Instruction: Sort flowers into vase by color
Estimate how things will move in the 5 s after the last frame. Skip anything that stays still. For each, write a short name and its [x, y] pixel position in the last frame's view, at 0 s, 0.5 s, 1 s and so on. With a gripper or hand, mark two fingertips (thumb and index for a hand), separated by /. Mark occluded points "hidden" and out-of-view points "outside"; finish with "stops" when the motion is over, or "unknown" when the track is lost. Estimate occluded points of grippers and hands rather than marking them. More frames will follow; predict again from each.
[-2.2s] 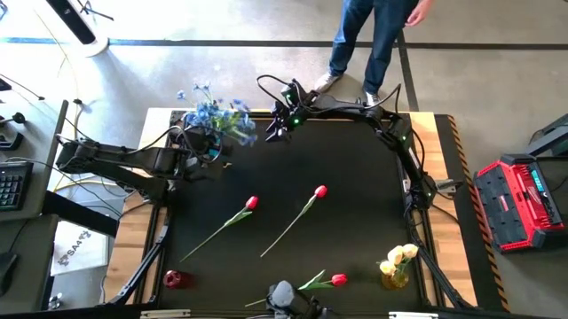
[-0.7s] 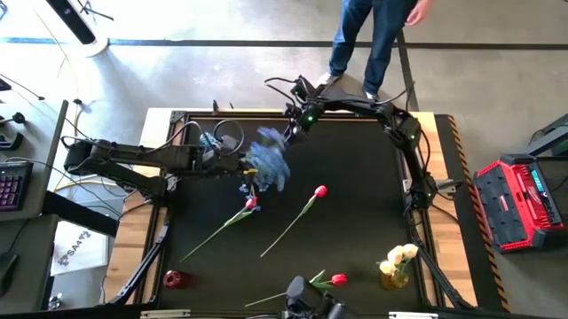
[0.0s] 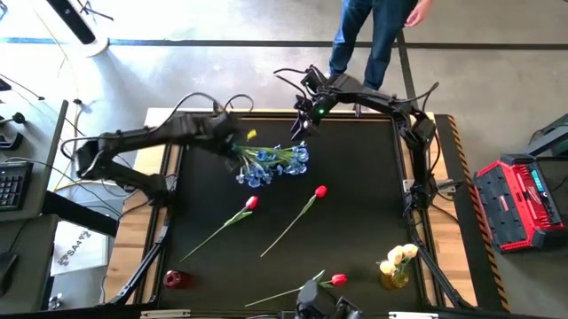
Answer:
blue glass vase: [220, 140] [221, 138] [221, 139] [221, 139] [223, 141] [232, 146] [246, 152] [254, 160] [253, 161] [246, 159] [237, 155]
bunch of blue flowers: [258, 159] [258, 159] [258, 155] [258, 151] [259, 147] [271, 145] [288, 146] [297, 149] [284, 138] [264, 128] [246, 122]
blue flower sprig: [272, 157] [272, 157] [274, 152] [275, 148] [278, 141] [288, 138] [302, 140] [311, 147] [306, 145] stops
left gripper: [236, 162]/[240, 147] [225, 149]/[233, 132] [225, 149]/[231, 134] [225, 148]/[230, 135] [227, 149]/[231, 137] [239, 152]/[240, 141] [254, 156]/[253, 144] [263, 162]/[260, 150] [260, 163]/[255, 149] [251, 161]/[244, 148] [242, 157]/[233, 145]
right gripper: [294, 141]/[290, 135] [294, 145]/[289, 140] [294, 146]/[289, 141] [294, 148]/[289, 143] [293, 147]/[289, 142] [294, 140]/[290, 135] [299, 134]/[296, 127] [307, 129]/[305, 118] [313, 127]/[310, 117] [306, 123]/[306, 111] [288, 129]/[292, 117]
hand on the left: outside [190, 317]/[186, 312] [191, 317]/[189, 306] [191, 316]/[192, 301] [193, 317]/[195, 303] [197, 317]/[199, 307] outside outside outside outside outside

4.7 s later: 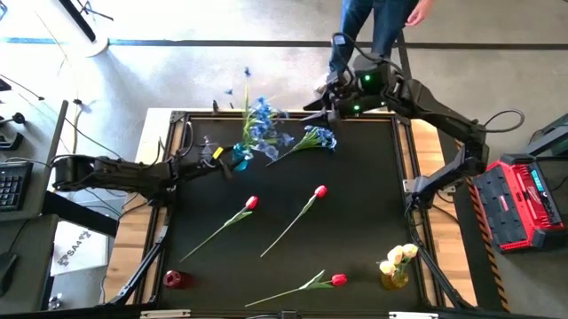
blue glass vase: [241, 157] [233, 154] [244, 157] [255, 159] [257, 159] [257, 159] [261, 156] stops
bunch of blue flowers: [254, 125] [241, 120] [247, 121] [253, 122] [247, 121] [240, 121] [246, 124] [245, 125] stops
left gripper: [246, 160]/[238, 147] [239, 155]/[230, 144] [248, 157]/[240, 145] [257, 159]/[249, 147] [257, 159]/[249, 146] [255, 159]/[248, 144] [255, 159]/[248, 138] [256, 158]/[249, 138] stops
right gripper: [300, 121]/[302, 108] [280, 135]/[285, 122] [272, 148]/[277, 133] [264, 162]/[269, 144] [251, 163]/[255, 144] [249, 163]/[253, 145] [253, 161]/[256, 146] stops

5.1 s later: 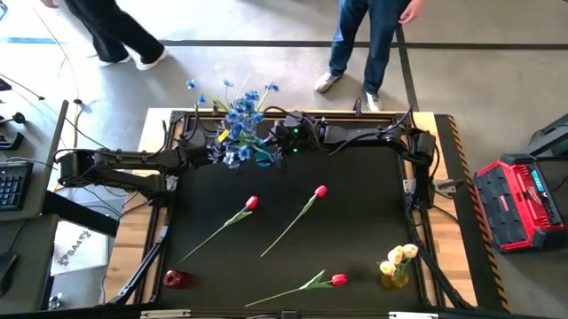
blue glass vase: [262, 154] [257, 151] [239, 148] [229, 148] stops
bunch of blue flowers: [240, 126] [243, 127] [228, 122] [219, 121] [221, 123] stops
blue flower sprig: hidden [305, 144] [305, 144] [305, 144] [305, 144] [305, 144] [305, 144] [306, 144] [307, 143] [308, 142] [301, 133]
left gripper: [258, 155]/[251, 136] [257, 152]/[251, 137] [242, 149]/[235, 137] [233, 148]/[224, 137] [232, 149]/[223, 137] [230, 152]/[219, 137] [225, 158]/[215, 140] [221, 168]/[214, 150] [217, 179]/[213, 163] [214, 191]/[212, 176] [213, 191]/[211, 177]
right gripper: [254, 159]/[257, 145] [259, 160]/[260, 141] [264, 163]/[265, 145] [267, 163]/[269, 147] [269, 162]/[273, 147] [273, 158]/[278, 146] [283, 153]/[285, 143] [295, 150]/[291, 139] [303, 148]/[297, 137] [311, 145]/[302, 135] [301, 138]/[297, 131]

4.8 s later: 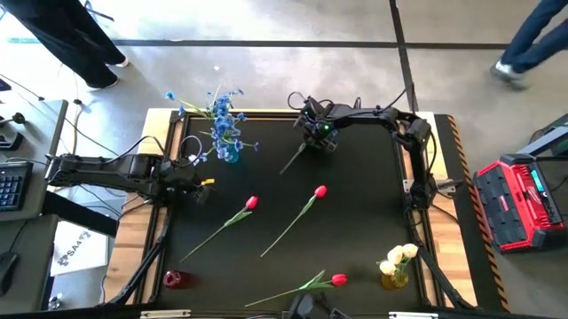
blue glass vase: [231, 151] [231, 151] [231, 151] [231, 151] [231, 151] [231, 151] [231, 151] [235, 152] [243, 159] [248, 162] [248, 162]
bunch of blue flowers: [224, 125] [224, 125] [224, 125] [224, 125] [224, 125] [224, 125] [224, 125] [227, 127] [233, 134] [237, 141] [235, 139]
blue flower sprig: [307, 142] [291, 121] [281, 107] [274, 98] [267, 89] [265, 88] [265, 90] [264, 93] [259, 102] [257, 113] [251, 124]
left gripper: [213, 192]/[211, 178] [213, 188]/[210, 174] [215, 181]/[210, 166] [219, 172]/[210, 155] [223, 162]/[211, 144] [227, 157]/[215, 140] [231, 152]/[219, 137] [237, 151]/[229, 140] [246, 157]/[239, 146] [249, 159]/[243, 148] [249, 159]/[243, 148]
right gripper: [309, 144]/[304, 138] [290, 127]/[288, 121] [279, 116]/[278, 109] [272, 109]/[271, 103] [265, 102]/[264, 96] [263, 103]/[262, 97] [263, 105]/[262, 99] [262, 107]/[261, 101] [257, 115]/[256, 109] [254, 122]/[253, 116] [251, 134]/[250, 128]

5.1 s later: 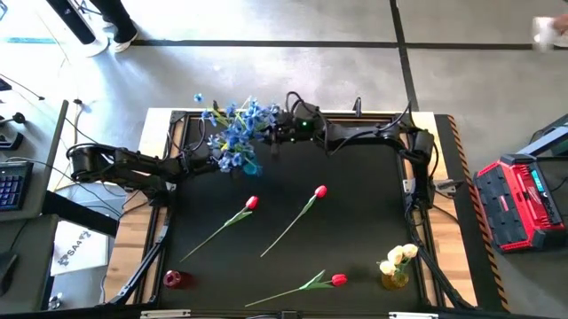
blue glass vase: [248, 162] [248, 162] [248, 159] [241, 151] [230, 142] [217, 135] [213, 134] [210, 132] stops
bunch of blue flowers: [234, 139] [235, 138] [234, 136] [229, 126] [220, 118] [209, 112] [215, 120] [228, 136] [239, 149] stops
blue flower sprig: [250, 126] [250, 132] [248, 131] [239, 120] [227, 112] [216, 105] [222, 115] [235, 131] [245, 144] stops
left gripper: [249, 159]/[243, 148] [249, 159]/[243, 147] [248, 157]/[242, 145] [243, 149]/[235, 138] [233, 142]/[223, 132] [223, 134]/[210, 127] [225, 139]/[212, 130] [230, 149]/[218, 137] [232, 157]/[223, 143] [222, 153]/[224, 137] [212, 144]/[220, 128]
right gripper: [250, 136]/[249, 130] [250, 142]/[249, 135] [254, 140]/[253, 127] [268, 123]/[270, 108] [276, 113]/[280, 99] [280, 112]/[283, 98] [282, 114]/[286, 101] [287, 111]/[290, 99] [296, 110]/[299, 97] [315, 122]/[317, 110] [319, 134]/[322, 122]

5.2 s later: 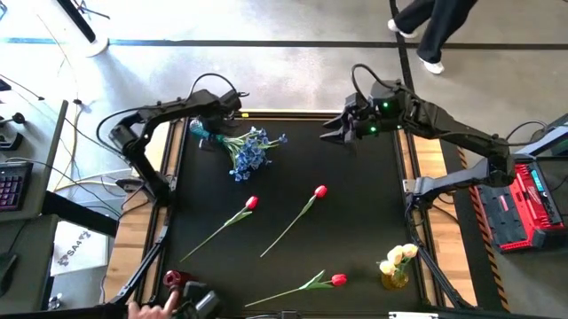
blue glass vase: [207, 131] [207, 131] [206, 133] [209, 138] [220, 141] [230, 141] [242, 141] [256, 143] [257, 146] [253, 142] [251, 139]
bunch of blue flowers: [239, 149] [241, 147] [242, 147] [248, 149] [262, 147] [273, 142] [281, 131] [286, 117] [276, 113] [261, 106] [255, 102]
blue flower sprig: [245, 144] [246, 142] [247, 141] [252, 142] [264, 141] [276, 137] [285, 128] [289, 116] [281, 112] [267, 105] [262, 101]
left gripper: [209, 140]/[217, 125] [210, 139]/[217, 126] [209, 141]/[215, 129] [214, 145]/[218, 134] [226, 147]/[229, 136] [237, 146]/[237, 134] [250, 143]/[246, 133] [263, 142]/[257, 132] [264, 144]/[259, 132] [258, 140]/[252, 129] [256, 137]/[249, 125]
right gripper: [319, 137]/[322, 125] [319, 138]/[322, 126] [319, 138]/[322, 126] [322, 136]/[325, 125] [334, 128]/[337, 120] [341, 124]/[344, 115] [341, 122]/[344, 114] [343, 122]/[345, 113] [345, 120]/[348, 111] stops
hand on the left: [177, 312]/[176, 292] [178, 306]/[180, 285] [179, 307]/[182, 288] [183, 312]/[186, 295] [191, 315]/[196, 300] [199, 317]/[203, 305] [203, 317]/[205, 308] outside outside outside outside

